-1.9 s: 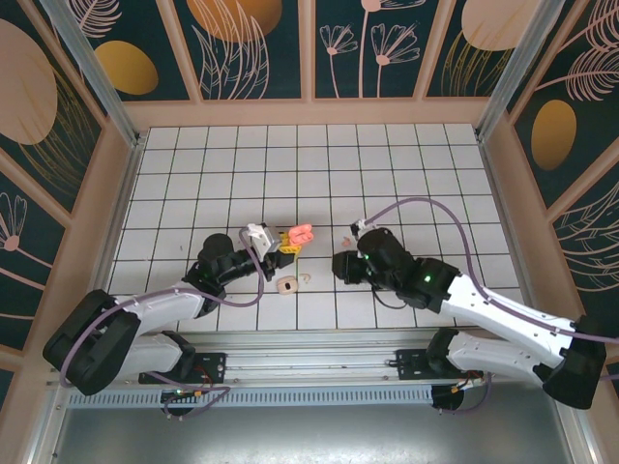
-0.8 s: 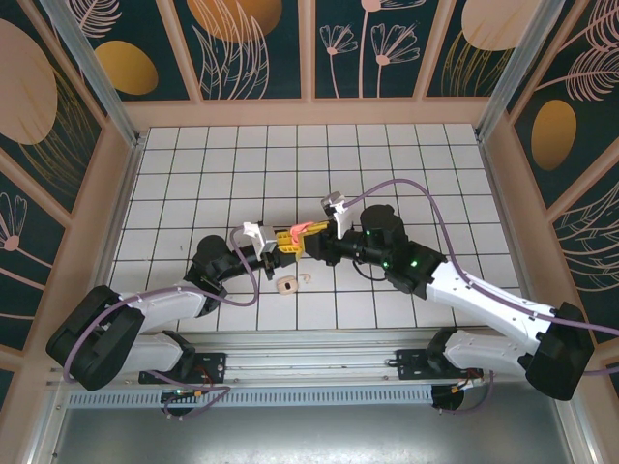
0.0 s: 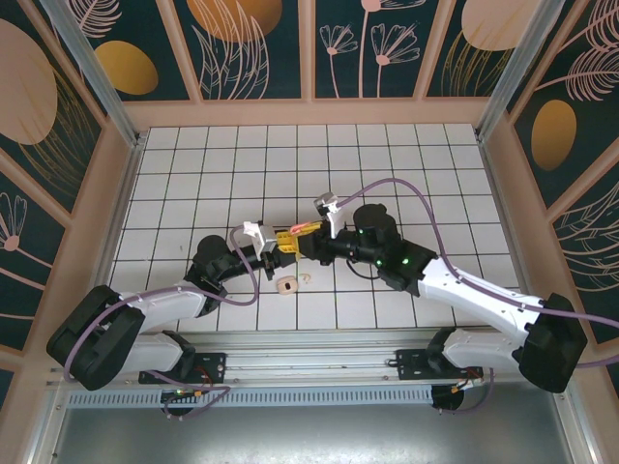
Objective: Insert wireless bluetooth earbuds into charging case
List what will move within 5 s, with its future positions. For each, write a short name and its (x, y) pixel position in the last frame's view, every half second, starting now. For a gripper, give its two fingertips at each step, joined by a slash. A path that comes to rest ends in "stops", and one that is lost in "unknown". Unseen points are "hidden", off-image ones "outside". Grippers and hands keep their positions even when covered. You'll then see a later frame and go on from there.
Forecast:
pink charging case: (301, 232) (297, 229) (291, 228) (286, 228) (282, 228) stops
robot's left gripper: (303, 239)/(304, 243) (297, 236)/(299, 240) (289, 234)/(292, 238) (283, 234)/(286, 238) (278, 234)/(282, 238) stops
robot's right gripper: (293, 237)/(297, 233) (288, 235)/(293, 232) (283, 234)/(288, 233) (279, 233)/(284, 235) (273, 233)/(280, 236) (272, 233)/(281, 237) (275, 236)/(286, 241) (274, 235)/(290, 239) (275, 232)/(290, 233) (277, 223)/(284, 223) (279, 227)/(284, 228)

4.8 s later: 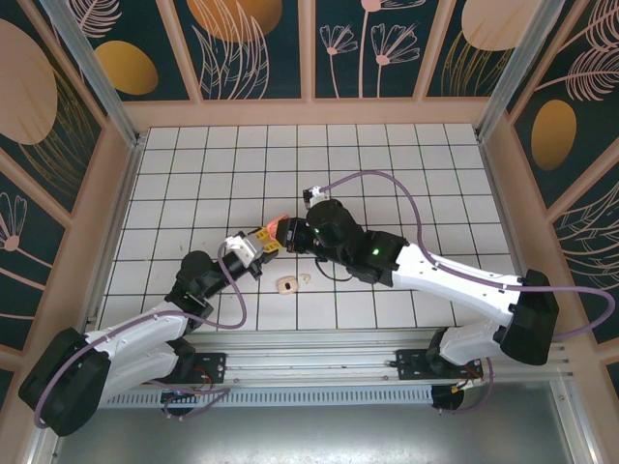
robot's right gripper: (277, 227)/(283, 227) (279, 230)/(283, 230) (279, 227)/(289, 227) (282, 232)/(288, 231) (277, 235)/(281, 235) (282, 227)/(289, 225) (276, 233)/(280, 232) (280, 230)/(286, 229) (327, 221)/(335, 222) (346, 236)/(357, 237) (349, 240)/(362, 239)

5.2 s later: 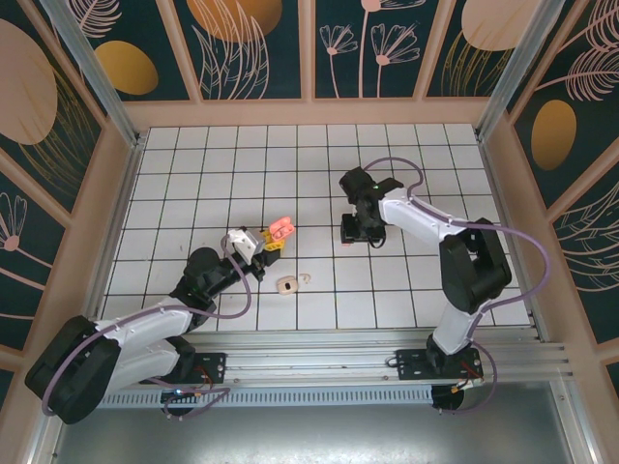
robot's right gripper: (347, 240)/(361, 239) (344, 242)/(358, 240) (330, 230)/(343, 228) (329, 237)/(341, 234) (336, 244)/(348, 241) (343, 238)/(357, 235) (338, 240)/(351, 238) (342, 248)/(355, 246) (345, 249)/(358, 247) stops

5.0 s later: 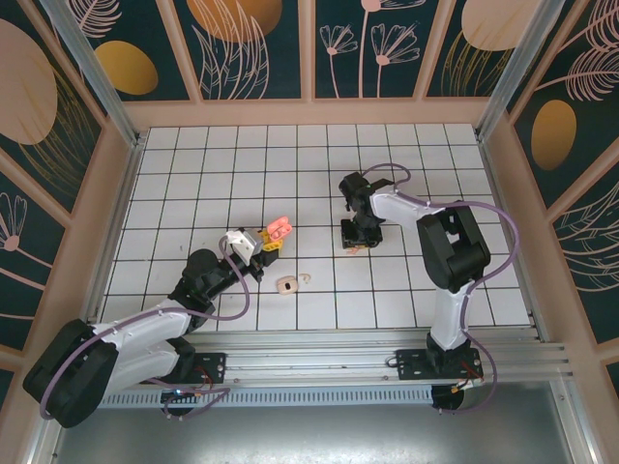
pink charging case: (279, 228) (279, 228) (279, 229) (280, 231) (280, 231) (280, 231) (280, 231) (280, 231) (282, 233) (289, 238) (297, 243)
pink earbud: (276, 234) (276, 234) (276, 235) (277, 236) (277, 236) (277, 236) (277, 236) (277, 236) (279, 238) (286, 243) (293, 247)
pink earbud: (353, 250) (354, 250) (355, 249) hidden hidden hidden (345, 275) (345, 275) (345, 275) hidden hidden
robot's left gripper: (277, 234)/(281, 238) (277, 234)/(281, 238) (277, 235)/(280, 239) (277, 237)/(281, 240) (277, 237)/(281, 241) (277, 237)/(281, 241) (277, 237)/(281, 241) (277, 237)/(281, 240) (277, 237)/(281, 240) (282, 240)/(285, 244) (295, 248)/(297, 252)
robot's right gripper: (348, 247)/(357, 246) (351, 248)/(357, 248) (352, 247)/(356, 246) (340, 266)/(344, 262) (341, 275)/(346, 268) (339, 254)/(350, 250) (341, 264)/(354, 265) (339, 271)/(350, 272) (340, 271)/(347, 272) (332, 255)/(338, 255) (318, 222)/(324, 219)

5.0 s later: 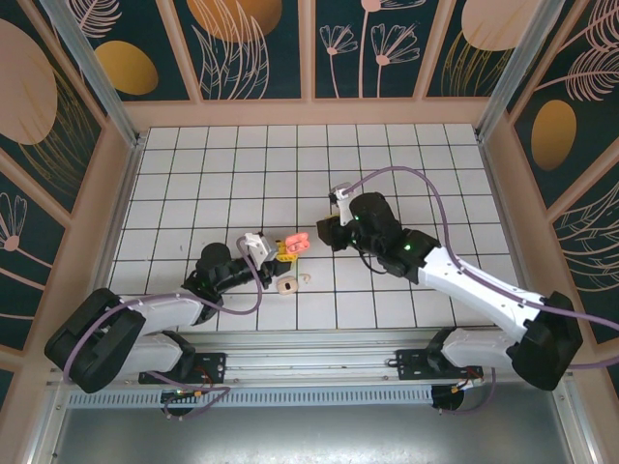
pink charging case: (297, 243) (301, 239) (301, 238) (301, 237) (300, 235) (299, 236) (300, 236) (301, 237) (302, 242) (304, 237) (324, 223)
robot's left gripper: (295, 248)/(297, 252) (300, 244)/(302, 248) (301, 242)/(303, 247) (301, 242)/(303, 246) (301, 240)/(303, 244) (301, 241)/(303, 246) (300, 240)/(302, 245) (301, 243)/(302, 247) (302, 244)/(303, 249) (303, 238)/(304, 243) (322, 227)/(324, 228)
robot's right gripper: (318, 223)/(324, 219) (308, 231)/(312, 225) (307, 231)/(312, 226) (304, 238)/(311, 229) (302, 237)/(314, 220) (299, 231)/(309, 216) (303, 233)/(306, 222) (310, 229)/(314, 217) (299, 236)/(301, 226) (311, 233)/(315, 222) (358, 205)/(371, 207)

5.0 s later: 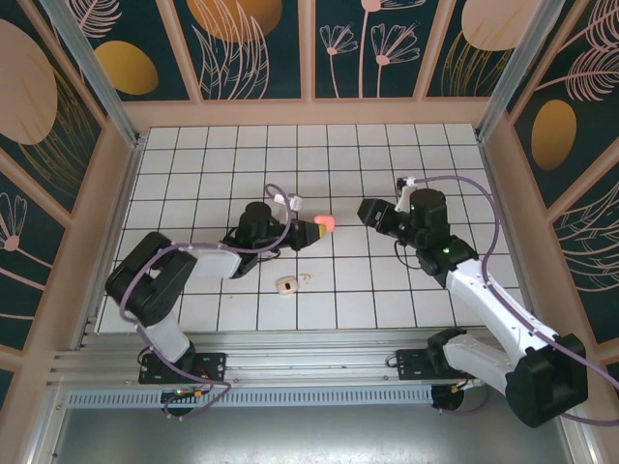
pink charging case: (324, 223) (354, 237) (356, 241) (356, 242) (355, 242) (355, 242) (355, 242) (355, 242) (355, 242) hidden hidden
beige charging case: (287, 285) (287, 285) (287, 285) (287, 285) (287, 285) (287, 285) (287, 285) hidden hidden hidden (299, 276)
robot's left gripper: (322, 227)/(325, 228) (352, 240)/(355, 240) (355, 244)/(359, 243) (347, 245)/(358, 244) (322, 236)/(336, 238) (284, 262)/(297, 273) (280, 273)/(292, 286) (280, 279)/(290, 293) (278, 279)/(287, 292) (281, 270)/(289, 282) (290, 263)/(296, 277)
robot's right gripper: (358, 205)/(371, 207) (365, 211)/(378, 216) (367, 212)/(379, 216) (370, 211)/(382, 215) (370, 212)/(382, 217) (370, 214)/(382, 218) (369, 214)/(382, 218) (369, 214)/(381, 219) (369, 214)/(381, 219) (353, 228)/(365, 230) (308, 261)/(317, 258)

